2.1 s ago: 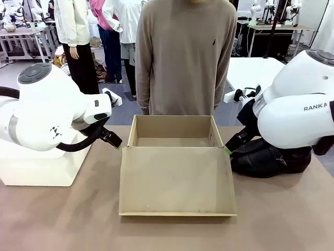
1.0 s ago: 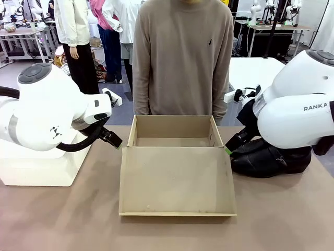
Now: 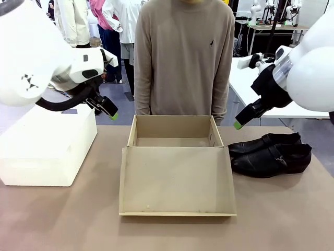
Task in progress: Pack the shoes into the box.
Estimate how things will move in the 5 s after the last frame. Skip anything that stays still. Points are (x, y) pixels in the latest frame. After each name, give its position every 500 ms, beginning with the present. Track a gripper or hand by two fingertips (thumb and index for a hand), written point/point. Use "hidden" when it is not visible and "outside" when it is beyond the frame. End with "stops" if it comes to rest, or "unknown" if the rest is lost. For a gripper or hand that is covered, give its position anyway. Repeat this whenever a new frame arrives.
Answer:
white tissue paper: (46, 134) (46, 134) (46, 134) (46, 134) (46, 134) (46, 134) (46, 133) (46, 123) (74, 70) (141, 84) (175, 108)
hand on the left: outside outside outside outside outside (116, 119)/(111, 124) (83, 123)/(78, 123) (57, 104)/(52, 102) outside (134, 92)/(133, 97) (135, 95)/(134, 100)
hand on the right: outside outside outside outside outside outside outside outside (179, 84)/(168, 97) (184, 70)/(171, 82) (205, 81)/(199, 88)
robot's left gripper: (115, 117)/(95, 106) (109, 110)/(94, 97) (99, 101)/(91, 87) (89, 96)/(84, 83) stops
robot's right gripper: (255, 117)/(236, 126) (259, 110)/(244, 121) (264, 99)/(257, 111) (259, 95)/(258, 106) (258, 97)/(257, 107) (258, 97)/(257, 108) (258, 98)/(257, 109) (265, 91)/(267, 103) (276, 87)/(284, 102) (277, 88)/(287, 103) (277, 88)/(288, 103)

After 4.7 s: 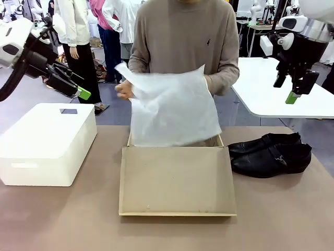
white tissue paper: (173, 107) (175, 108) (177, 109) (179, 114) (178, 136) (175, 148) (172, 150) (173, 151) (176, 153) (176, 155) (177, 156)
hand on the left: (134, 92)/(133, 97) (137, 97)/(134, 101) (140, 101)/(136, 105) (142, 112)/(138, 116) (142, 149)/(139, 155) (139, 163)/(135, 171) (136, 164)/(131, 173) (137, 165)/(132, 174) (140, 167)/(136, 175) (152, 162)/(143, 175) (162, 139)/(157, 152)
hand on the right: (202, 78)/(195, 86) (207, 82)/(201, 90) (211, 86)/(206, 93) (212, 90)/(209, 98) (200, 98)/(198, 104) (177, 98)/(176, 105) (180, 115)/(186, 123) (181, 129)/(188, 136) (169, 133)/(173, 140) (167, 132)/(171, 143) (171, 121)/(174, 131)
robot's right gripper: (277, 89)/(287, 103) (277, 88)/(288, 103) (277, 96)/(287, 110) (278, 105)/(288, 119) (279, 112)/(289, 125) (278, 112)/(288, 125) (278, 112)/(288, 125) (280, 119)/(289, 132) (279, 122)/(286, 135) (277, 121)/(284, 134) (275, 124)/(282, 136)

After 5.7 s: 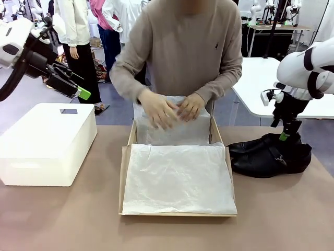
black leather shoe: (266, 146) (266, 146) (266, 146) (266, 147) (268, 147) (269, 148) (270, 139) (275, 121) (272, 101) (254, 95) (253, 97)
hand on the left: (177, 108)/(176, 120) (162, 112)/(164, 121) (156, 114)/(158, 123) (149, 114)/(150, 123) (133, 108)/(131, 113) (142, 115)/(136, 118) outside outside outside outside outside
hand on the right: (177, 105)/(178, 114) (187, 112)/(187, 120) (190, 114)/(189, 122) (193, 114)/(194, 122) (207, 110)/(210, 114) outside outside outside outside outside outside
robot's right gripper: (273, 128)/(280, 141) (273, 131)/(280, 143) (272, 134)/(279, 146) (272, 138)/(278, 147) (274, 142)/(276, 145) (276, 143)/(276, 143) (279, 133)/(280, 133) (285, 116)/(285, 116) (282, 94)/(282, 95) (263, 91)/(263, 91) (262, 92)/(263, 92)

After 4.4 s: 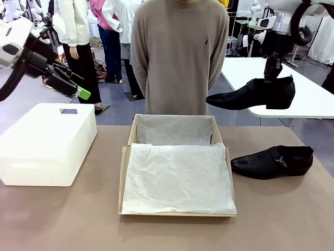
black leather shoe: (254, 95) (253, 96) (249, 97) (228, 99) (208, 106) (196, 116) (185, 126) (180, 132) (179, 135) (179, 138) (179, 143)
robot's right gripper: (265, 90)/(265, 90) (263, 92)/(263, 92) (261, 93)/(262, 93) (237, 95)/(237, 95) (210, 102)/(210, 103) (196, 112)/(196, 113) (194, 123)/(193, 123) (191, 129)/(191, 129) (192, 135)/(192, 135) (189, 134)/(189, 135) (189, 134)/(189, 137)

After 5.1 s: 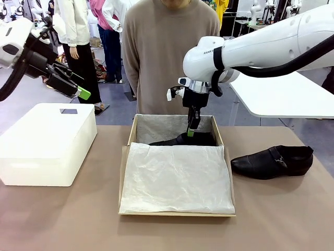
black leather shoe: (180, 144) (180, 144) (180, 144) (180, 144) (180, 144) (180, 144) (180, 144) (180, 144) (178, 142) (174, 138) (172, 136)
hand on the right: outside outside outside outside outside outside (194, 96)/(197, 100) (187, 127)/(190, 134) (186, 132)/(186, 137) (184, 133)/(183, 138) (182, 134)/(181, 139)
robot's right gripper: (189, 134)/(189, 137) (190, 119)/(192, 127) (190, 118)/(192, 127) (197, 107)/(200, 115) (232, 87)/(239, 96) (258, 94)/(266, 104) (261, 100)/(269, 111) (261, 100)/(269, 110) (261, 100)/(269, 111) (271, 105)/(279, 116) (290, 112)/(298, 125)

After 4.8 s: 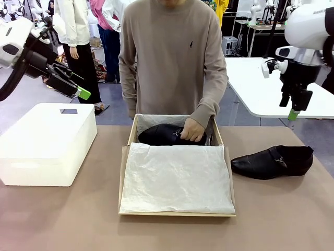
hand on the left: outside (154, 115)/(148, 117) (152, 112)/(155, 115) (151, 98)/(147, 104) (152, 126)/(163, 134) (159, 125)/(163, 138) (166, 124)/(164, 141) (174, 123)/(164, 144) (169, 121)/(160, 136) (169, 94)/(167, 99) (162, 105)/(158, 110)
hand on the right: (183, 133)/(182, 139) (181, 135)/(181, 140) (182, 135)/(182, 142) (197, 108)/(201, 113) (200, 120)/(202, 128) (194, 122)/(198, 134) (188, 124)/(193, 139) (182, 125)/(189, 145) (181, 120)/(192, 143) (204, 96)/(207, 102) outside
robot's right gripper: (284, 108)/(291, 120) (295, 117)/(304, 130) (296, 120)/(305, 133) (296, 120)/(305, 133) (295, 124)/(303, 137) (292, 130)/(299, 143) (288, 134)/(295, 147) (287, 137)/(296, 150) (286, 141)/(294, 154) (284, 144)/(292, 157) (282, 147)/(290, 160)

